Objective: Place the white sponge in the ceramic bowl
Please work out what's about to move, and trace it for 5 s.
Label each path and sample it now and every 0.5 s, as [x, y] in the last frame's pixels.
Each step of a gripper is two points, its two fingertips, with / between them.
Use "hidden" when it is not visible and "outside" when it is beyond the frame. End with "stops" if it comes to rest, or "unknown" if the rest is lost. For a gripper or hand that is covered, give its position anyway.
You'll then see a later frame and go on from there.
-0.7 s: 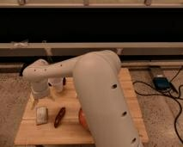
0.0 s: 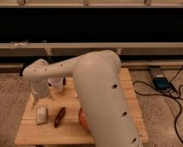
white sponge: [42, 116] [42, 116] [42, 116] [42, 116] [42, 116] [42, 116] [41, 116] [41, 117] [40, 118] [44, 112] [59, 108]
robot's right gripper: [32, 110]/[53, 101] [32, 110]/[53, 101] [32, 110]/[53, 101] [32, 110]/[53, 101] [27, 114]/[47, 104] [25, 120]/[45, 109] [27, 122]/[47, 111] [29, 122]/[48, 112] [34, 120]/[44, 115] [39, 112]/[41, 111] [56, 108]/[57, 107]

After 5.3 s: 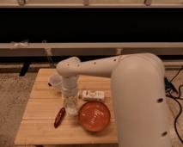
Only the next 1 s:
white sponge: [71, 107] [90, 108] [99, 108]
robot's right gripper: [69, 106]/[70, 105] [85, 105]/[93, 105] [88, 105]/[107, 105]

